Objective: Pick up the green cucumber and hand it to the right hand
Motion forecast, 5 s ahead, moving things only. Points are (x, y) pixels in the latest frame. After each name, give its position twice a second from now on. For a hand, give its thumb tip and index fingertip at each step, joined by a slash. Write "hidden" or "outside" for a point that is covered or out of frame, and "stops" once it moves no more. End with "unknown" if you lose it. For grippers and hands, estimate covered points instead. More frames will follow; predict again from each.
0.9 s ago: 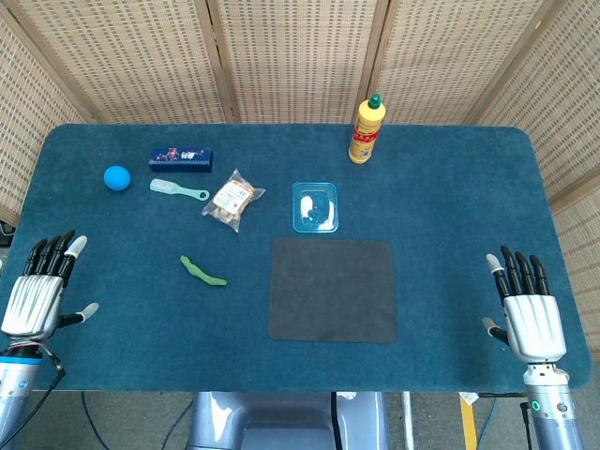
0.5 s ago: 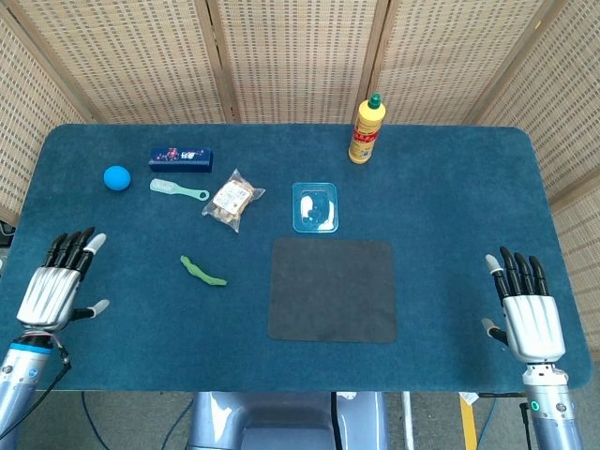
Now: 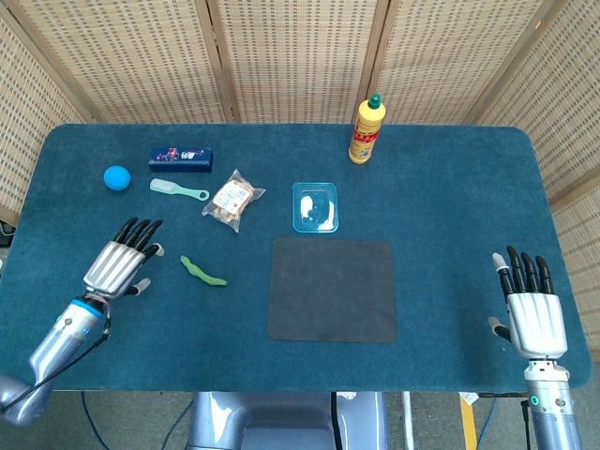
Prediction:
green clay cucumber: (202, 274) (202, 274) (202, 274) (202, 274) (202, 274) (203, 274) (207, 269) (233, 265) (280, 267) (316, 268) (319, 269)
left robot hand: (148, 280)/(161, 252) (174, 270)/(186, 254) (182, 271)/(193, 258) (184, 270)/(192, 259) (187, 270)/(193, 262) (185, 270)/(189, 262) (191, 270)/(194, 260) (222, 272)/(223, 262) (269, 275)/(269, 265) (304, 276)/(304, 266) (308, 276)/(308, 266)
right robot hand: (491, 320)/(495, 255) (494, 318)/(500, 253) (495, 318)/(502, 253) (497, 317)/(503, 252) (496, 317)/(502, 253) (494, 318)/(501, 254) (490, 319)/(495, 255) (474, 308)/(474, 243) (425, 297)/(415, 238) (372, 287)/(355, 243) (348, 285)/(334, 256)

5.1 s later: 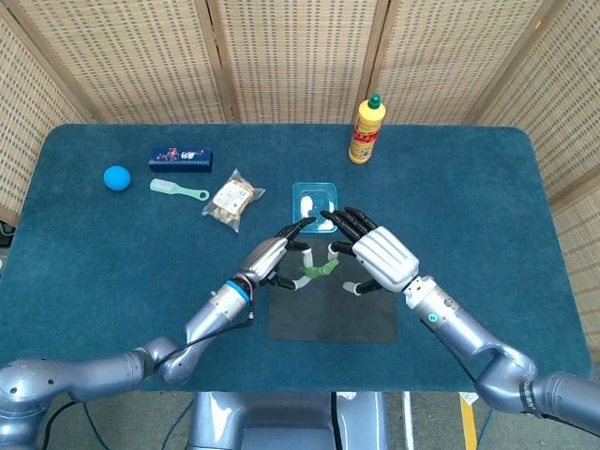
green clay cucumber: (320, 270) (322, 272) (321, 273) (320, 272) (320, 271) (320, 271) (321, 272) (321, 273) (320, 270) (311, 259) (309, 252)
left robot hand: (308, 277)/(308, 266) (310, 278)/(310, 268) (311, 280)/(310, 270) (311, 281)/(310, 271) (310, 280)/(309, 270) (309, 279)/(308, 269) (309, 279)/(308, 269) (308, 280)/(307, 270) (303, 278)/(302, 268) (271, 263)/(271, 255) (230, 248)/(229, 241)
right robot hand: (344, 285)/(332, 258) (329, 278)/(315, 257) (327, 278)/(316, 262) (328, 273)/(319, 261) (330, 271)/(322, 260) (329, 273)/(322, 263) (328, 276)/(323, 265) (329, 278)/(324, 267) (334, 273)/(329, 263) (342, 264)/(337, 254) (353, 257)/(349, 248)

